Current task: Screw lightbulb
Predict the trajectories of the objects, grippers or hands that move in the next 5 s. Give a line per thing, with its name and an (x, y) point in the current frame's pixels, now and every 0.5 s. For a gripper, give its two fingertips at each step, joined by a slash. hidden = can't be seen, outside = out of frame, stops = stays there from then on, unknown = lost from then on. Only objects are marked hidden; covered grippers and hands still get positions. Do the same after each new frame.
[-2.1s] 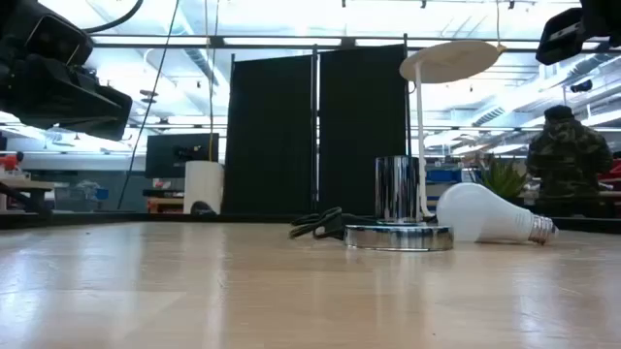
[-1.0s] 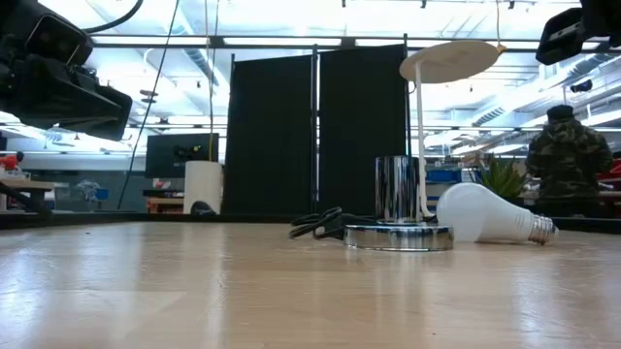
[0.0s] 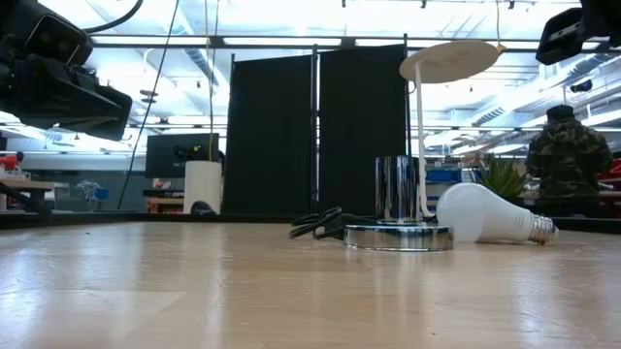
white light bulb: (490, 215) (490, 215) (490, 215) (490, 215) (490, 215) (490, 215) (493, 214) (497, 213) (506, 212) (533, 213) (542, 213)
robot's left gripper: (119, 125)/(119, 125) (122, 111)/(122, 111) (132, 50)/(132, 50) (181, 15)/(181, 13) (242, 32)/(243, 23) (255, 54)/(258, 44) (258, 54)/(260, 42) (257, 55)/(258, 41) (256, 53)/(257, 39) (259, 61)/(260, 48) (295, 131)/(296, 127)
robot's right gripper: outside outside outside outside (475, 32)/(474, 33) (508, 157)/(501, 160) (532, 186)/(513, 190) (539, 238)/(517, 221) (550, 226)/(533, 208) (500, 212)/(488, 191) (503, 163)/(503, 163)

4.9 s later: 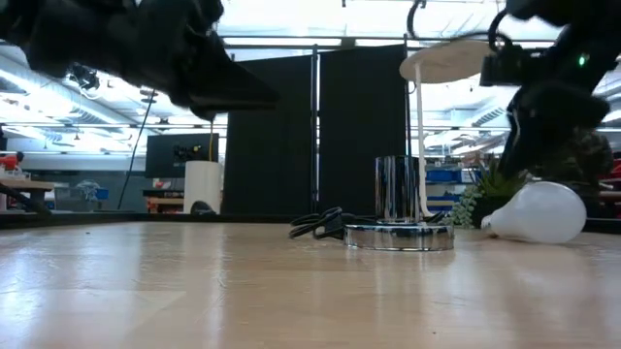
white light bulb: (540, 213) (553, 214) (555, 214) (547, 213) (535, 213) (527, 213) (534, 213) (548, 213) (557, 214) (556, 211) (554, 184)
robot's left gripper: (285, 116)/(286, 112) (331, 174)/(334, 170) (370, 195)/(379, 194) (381, 201)/(388, 197) (399, 209)/(412, 208) (391, 211)/(404, 210) stops
robot's right gripper: (504, 175)/(501, 170) (513, 135)/(516, 145) (519, 129)/(525, 141) (518, 159)/(526, 168) (507, 145)/(513, 161) (496, 174)/(506, 177) (499, 202)/(517, 200) (518, 229)/(541, 220) (514, 229)/(541, 226) (515, 235)/(534, 232) (526, 221)/(540, 211)

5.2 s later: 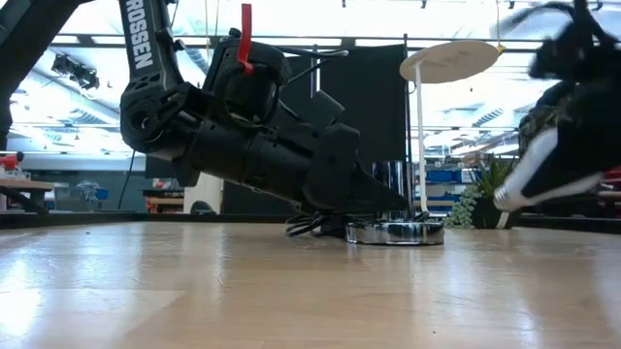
white light bulb: (553, 172) (498, 83) (437, 68) (419, 87) (419, 80) (419, 72) (412, 70) (415, 90) (412, 98) (406, 99) (404, 105)
chrome lamp base with cord: (395, 208) (403, 209) (405, 208) (407, 209) stops
robot's left gripper: (391, 215)/(404, 213) (402, 212)/(412, 211) (404, 211)/(413, 208) (408, 207)/(415, 209) (415, 208)/(414, 207) (415, 206)/(413, 204) (414, 209)/(412, 206) stops
robot's right gripper: (525, 192)/(530, 184) (481, 90)/(472, 108) (422, 73)/(409, 99) (408, 83)/(398, 119) (409, 80)/(386, 115) (435, 67)/(399, 107) (425, 68)/(390, 106) (438, 96)/(400, 133) (413, 108)/(380, 142) (416, 121)/(386, 148) (393, 130)/(397, 153)

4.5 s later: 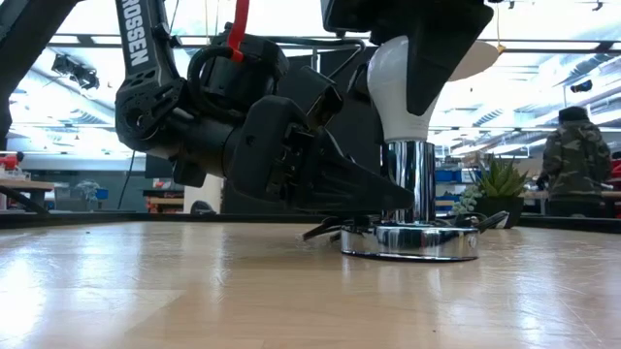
white light bulb: (406, 99) (404, 106) (406, 110) (406, 113) (406, 115) (401, 116) (395, 118) (391, 120) (401, 121) stops
robot's left gripper: (413, 210)/(412, 206) (411, 211)/(414, 208) (408, 211)/(415, 208) (405, 210)/(414, 207) (404, 208)/(413, 207) (404, 206)/(413, 206) (404, 204)/(414, 204) (398, 214)/(408, 216) (396, 217)/(406, 220) stops
robot's right gripper: (413, 121)/(385, 148) (392, 131)/(399, 154) (385, 138)/(420, 158) (373, 143)/(424, 159) (367, 144)/(422, 159) (357, 141)/(413, 159) (345, 118)/(413, 146) (354, 86)/(416, 117) (372, 64)/(426, 96) (377, 47)/(418, 80) (386, 32)/(415, 66)

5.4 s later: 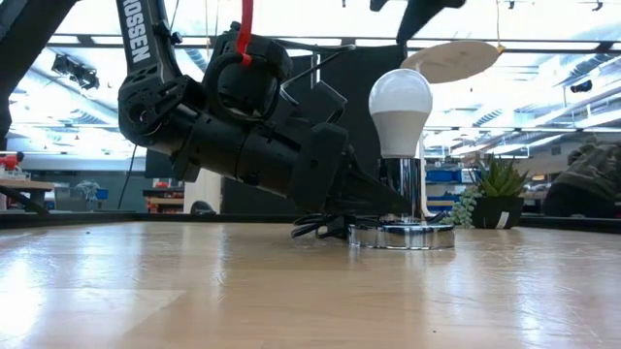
robot's right gripper: (376, 10)/(399, 41) outside/(375, 21) outside/(386, 11) (465, 20)/(392, 39) (454, 80)/(380, 85) (440, 122)/(364, 120) (441, 147)/(363, 143) (426, 147)/(368, 145) (425, 146)/(371, 145) (420, 143)/(378, 148) (402, 143)/(390, 151)

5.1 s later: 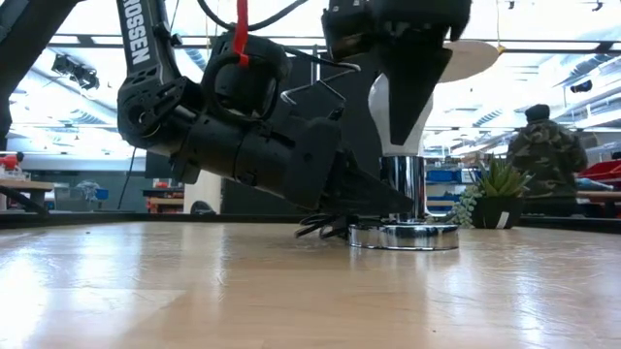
robot's right gripper: (399, 143)/(394, 152) (377, 143)/(402, 153) (358, 144)/(396, 155) (352, 137)/(393, 153) (349, 95)/(395, 125) (364, 35)/(391, 76) (407, 44)/(376, 68) (433, 81)/(392, 97) (421, 113)/(374, 116) (399, 128)/(357, 129) (406, 137)/(353, 137)

